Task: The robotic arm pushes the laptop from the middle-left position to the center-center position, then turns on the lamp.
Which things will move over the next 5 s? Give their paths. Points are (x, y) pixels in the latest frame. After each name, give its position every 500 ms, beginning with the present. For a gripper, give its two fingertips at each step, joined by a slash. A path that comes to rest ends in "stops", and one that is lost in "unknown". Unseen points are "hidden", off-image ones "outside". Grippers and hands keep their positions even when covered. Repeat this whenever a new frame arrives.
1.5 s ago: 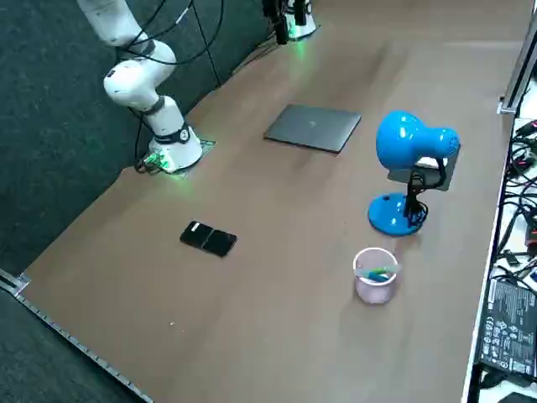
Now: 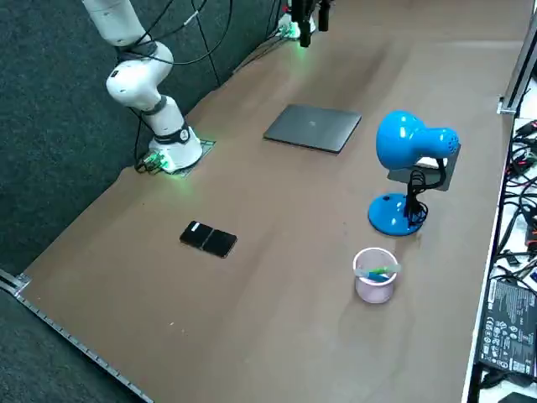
closed gray laptop: (313, 128) (313, 128) (313, 128) (313, 128) (313, 128) (313, 128) (313, 128) (312, 129) (311, 131) (309, 133) (303, 143)
black two-finger gripper: (305, 46)/(323, 31) (315, 57)/(335, 46) (324, 67)/(348, 61) (331, 77)/(356, 75) (334, 87)/(357, 89) (330, 94)/(352, 97) (326, 102)/(347, 104) (323, 105)/(344, 108) (320, 109)/(341, 112) (317, 113)/(337, 116) (311, 122)/(332, 125)

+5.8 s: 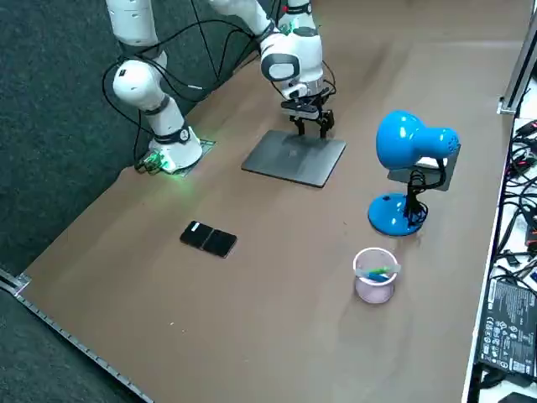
black two-finger gripper: (301, 134)/(323, 138) (295, 141)/(317, 143) (307, 133)/(329, 132) (321, 122)/(344, 118) (336, 111)/(359, 103) (362, 123)/(381, 113) (378, 141)/(392, 131) (383, 161)/(394, 153) (389, 180)/(395, 175) (390, 189)/(394, 185) (389, 194)/(393, 190)

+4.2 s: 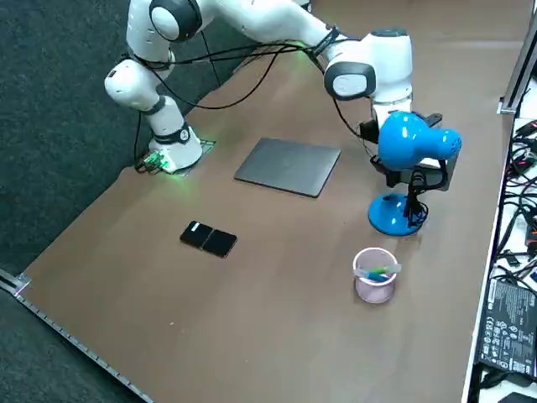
black two-finger gripper: (390, 186)/(395, 182) (389, 191)/(394, 187) (388, 195)/(393, 192) stops

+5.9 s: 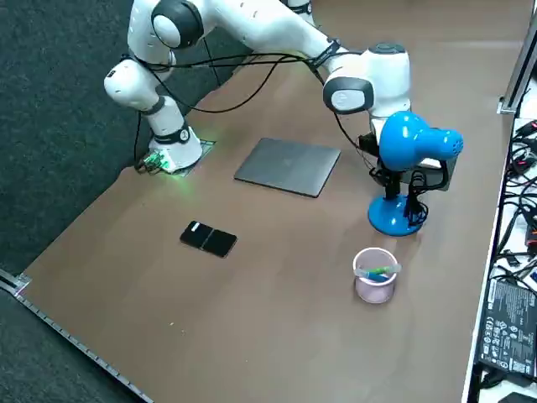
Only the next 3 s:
black two-finger gripper: (389, 199)/(394, 196) (383, 169)/(389, 161) (375, 140)/(385, 127) (362, 112)/(375, 95) (342, 91)/(355, 73) (321, 71)/(335, 51) (311, 60)/(326, 40)

